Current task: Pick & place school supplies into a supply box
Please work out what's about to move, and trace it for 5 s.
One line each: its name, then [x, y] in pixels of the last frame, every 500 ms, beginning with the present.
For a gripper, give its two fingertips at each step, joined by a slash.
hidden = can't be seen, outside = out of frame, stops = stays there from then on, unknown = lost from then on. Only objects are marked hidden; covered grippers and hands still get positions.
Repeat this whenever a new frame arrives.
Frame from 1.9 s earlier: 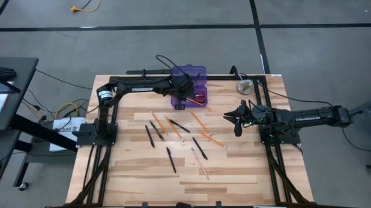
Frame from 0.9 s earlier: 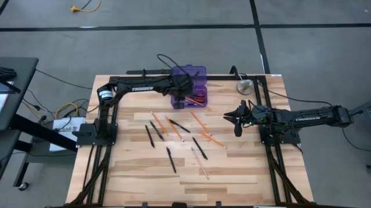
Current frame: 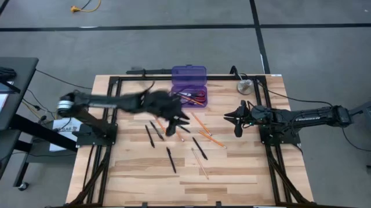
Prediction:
robot's left gripper: [190, 118]/[189, 122] [168, 125]/[169, 129] [161, 127]/[161, 130] stops
robot's right gripper: [224, 118]/[224, 116] [221, 125]/[222, 123] [216, 138]/[217, 134] [216, 143]/[218, 139] [216, 145]/[218, 140] [216, 145]/[218, 141] [218, 143]/[219, 141] [218, 142]/[218, 142] [218, 144]/[218, 144] [217, 145]/[217, 145] [215, 141]/[215, 141]

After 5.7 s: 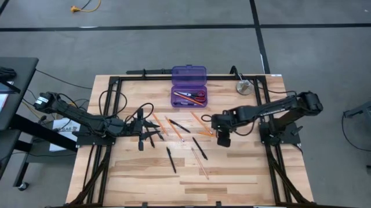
orange pencil: [211, 135] [211, 133] [210, 133] [210, 133] hidden hidden hidden [193, 90] stops
robot's right gripper: [219, 135]/[220, 130] [216, 139]/[217, 135] [217, 139]/[217, 137] [217, 139]/[217, 139] [220, 139]/[220, 139] [204, 109]/[204, 109] [196, 95]/[196, 95] [191, 94]/[191, 94] [201, 92]/[201, 92] [205, 107]/[207, 102] [217, 99]/[217, 97]

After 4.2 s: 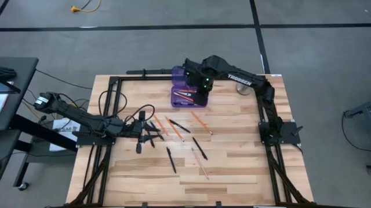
robot's right gripper: [201, 97]/[202, 94] [212, 108]/[213, 103] [214, 92]/[214, 92] [211, 90]/[211, 90] [205, 93]/[205, 93] [209, 99]/[209, 99] [205, 110]/[206, 110] [197, 125]/[200, 119] [196, 122]/[198, 118] [199, 126]/[202, 121] [202, 127]/[204, 123]

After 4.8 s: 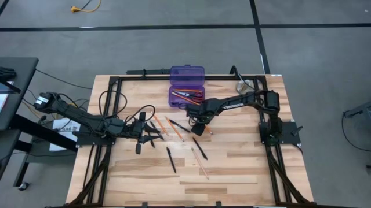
orange pencil: [202, 123] [202, 123] [202, 124] [200, 117] [195, 102] [190, 86] [187, 92] [186, 100] stops
robot's left gripper: [161, 133]/[160, 136] [161, 133]/[160, 136] [161, 133]/[160, 136] [161, 133]/[160, 137] [161, 133]/[160, 137] [161, 133]/[160, 137] [161, 133]/[160, 137] [161, 133]/[160, 137] [161, 133]/[160, 137] [160, 133]/[160, 137] [157, 125]/[157, 128]
robot's right gripper: [201, 127]/[204, 122] [203, 125]/[204, 124] [203, 126]/[203, 126] [200, 124]/[200, 124] [195, 102]/[195, 102] [190, 85]/[190, 85] [190, 95]/[190, 95] [191, 95]/[191, 95] [203, 92]/[203, 92] [214, 117]/[214, 117] [213, 121]/[213, 121]

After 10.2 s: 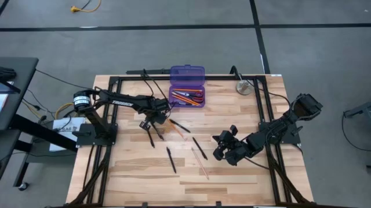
orange pencil: [163, 121] [165, 120] [167, 111] [183, 100] [189, 100] stops
robot's left gripper: [156, 118]/[155, 118] [156, 117]/[156, 117] [162, 108]/[162, 108] [182, 96]/[182, 96] [182, 94]/[182, 94] [181, 93]/[180, 96] [183, 102]/[182, 104] [170, 109]/[169, 112] [153, 121]/[153, 124] [151, 129]/[150, 132] [150, 135]/[149, 138]
robot's right gripper: [213, 137]/[213, 137] [212, 137]/[212, 137] [212, 137]/[212, 137] [212, 137]/[212, 137] [213, 138]/[213, 138] [213, 138]/[213, 138] [212, 139]/[212, 139] [208, 138]/[208, 138] [200, 139]/[200, 139] [196, 132]/[196, 132] [195, 145]/[195, 145]

